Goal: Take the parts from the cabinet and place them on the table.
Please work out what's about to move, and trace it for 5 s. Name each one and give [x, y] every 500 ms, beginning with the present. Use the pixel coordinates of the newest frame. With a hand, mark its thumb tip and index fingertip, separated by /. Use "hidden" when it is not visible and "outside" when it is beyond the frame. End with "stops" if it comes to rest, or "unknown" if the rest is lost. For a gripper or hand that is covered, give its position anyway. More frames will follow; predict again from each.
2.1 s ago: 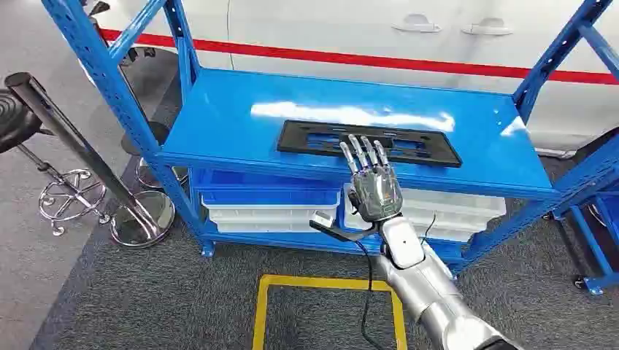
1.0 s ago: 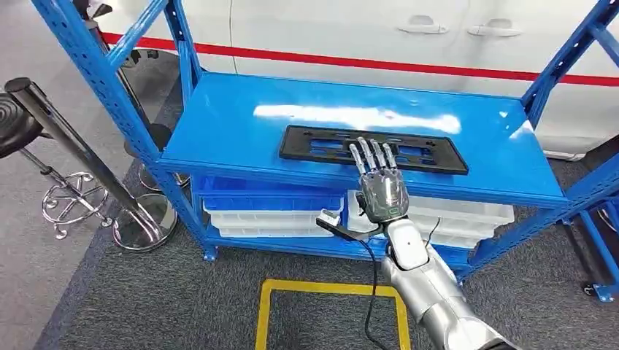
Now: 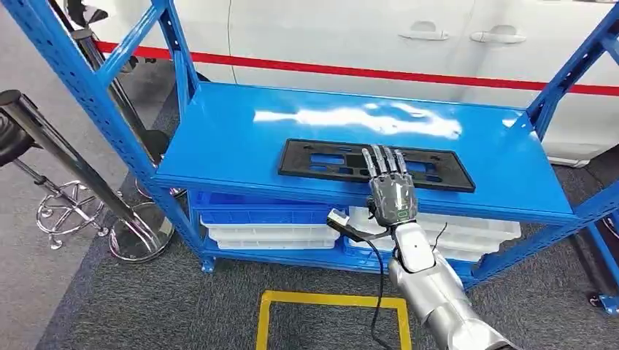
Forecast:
black license plate holder: [376, 165] [374, 170] [371, 175] [368, 180] [382, 183] [374, 180] [383, 178] [384, 179] [361, 177] [352, 181] [341, 190]
right robot hand: [375, 186]/[365, 150] [379, 185]/[369, 149] [383, 184]/[374, 147] [387, 184]/[378, 146] [384, 186]/[376, 148] [388, 184]/[381, 151] [389, 184]/[385, 169] [392, 182]/[387, 168] [380, 175]/[371, 154] [384, 165]/[371, 139] [381, 159]/[366, 131]

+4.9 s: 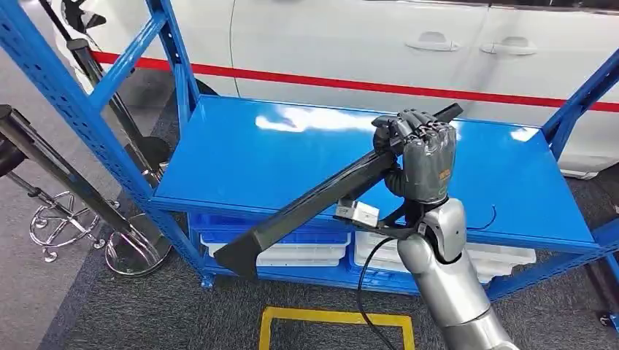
black license plate holder: [347, 187] [318, 206] [295, 223] [297, 231] [295, 233] [293, 235] [289, 234] stops
right robot hand: [390, 157]/[375, 128] [347, 168]/[331, 144] [313, 181]/[295, 161] [314, 194]/[297, 176] [313, 196]/[296, 178] [315, 195]/[298, 177] [314, 194]/[297, 176] [314, 192]/[297, 174] [313, 194]/[295, 177] stops

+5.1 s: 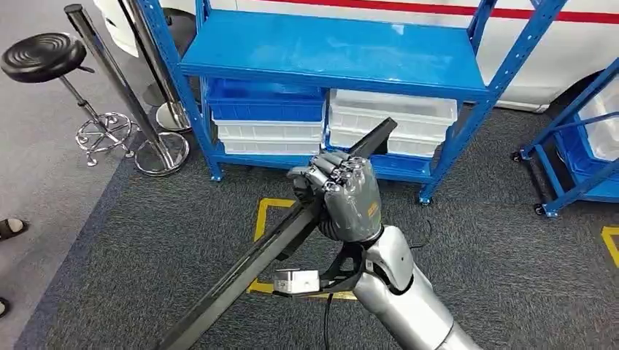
right robot hand: [309, 194]/[291, 176] [307, 195]/[290, 177] [305, 195]/[288, 177] [303, 195]/[285, 177] [301, 194]/[282, 177] [303, 194]/[284, 177] [300, 195]/[281, 178] [297, 195]/[277, 178] [295, 194]/[275, 177] [296, 195]/[277, 179] [301, 210]/[281, 194]

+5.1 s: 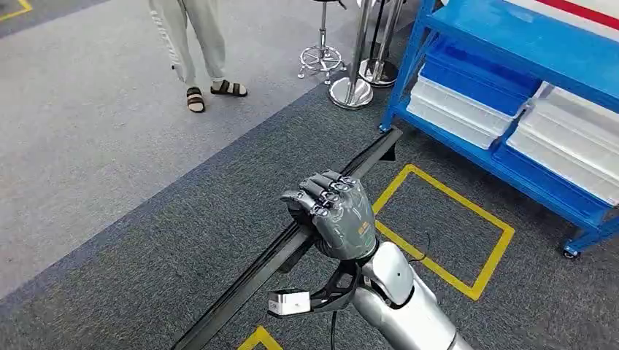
black license plate holder: [293, 246] [298, 248] [304, 249] [308, 250] [310, 251] stops
right robot hand: [302, 213]/[282, 197] [309, 217]/[289, 201] [315, 221]/[295, 205] [318, 224]/[298, 208] [318, 227]/[299, 212] [319, 229]/[300, 214] [320, 229]/[301, 214] [322, 229]/[304, 213] [324, 228]/[306, 212] stops

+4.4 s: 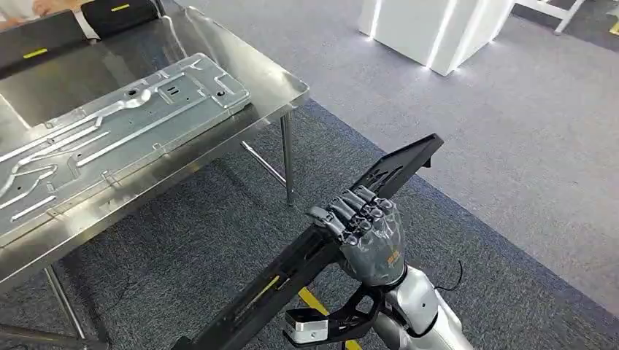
black license plate holder: [312, 251] [313, 251] [313, 250] [314, 246] [317, 245] [318, 246] [319, 247] [345, 240] [398, 228] [470, 229] [508, 208]
right robot hand: [326, 228]/[309, 212] [326, 228]/[309, 212] [327, 227]/[310, 211] [329, 222]/[312, 206] [331, 222]/[314, 206] [333, 224]/[316, 207] [333, 225]/[316, 208] [370, 216]/[356, 196] [433, 206]/[425, 183] [485, 212]/[478, 190] [512, 189]/[503, 167]

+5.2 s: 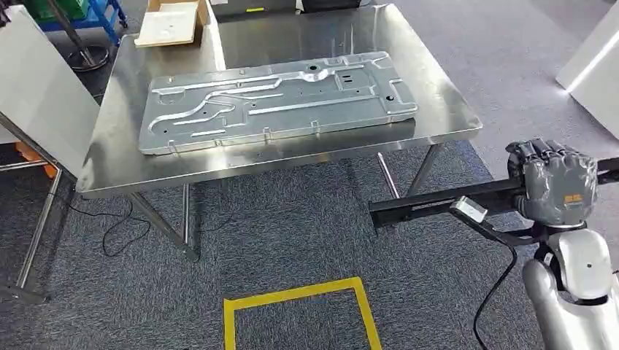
black license plate holder: [518, 193] [509, 158] [498, 146] [490, 140] [486, 141] [484, 142] [483, 144] [482, 146] [479, 149] [475, 153] [470, 155]
right robot hand: [519, 172]/[509, 150] [513, 132]/[501, 110] [499, 123]/[487, 100] [489, 118]/[475, 95] [483, 120]/[469, 98] [481, 121]/[466, 100] [479, 124]/[464, 103] [477, 126]/[463, 104] [475, 130]/[460, 109] [471, 135]/[456, 114] [467, 136]/[453, 114]

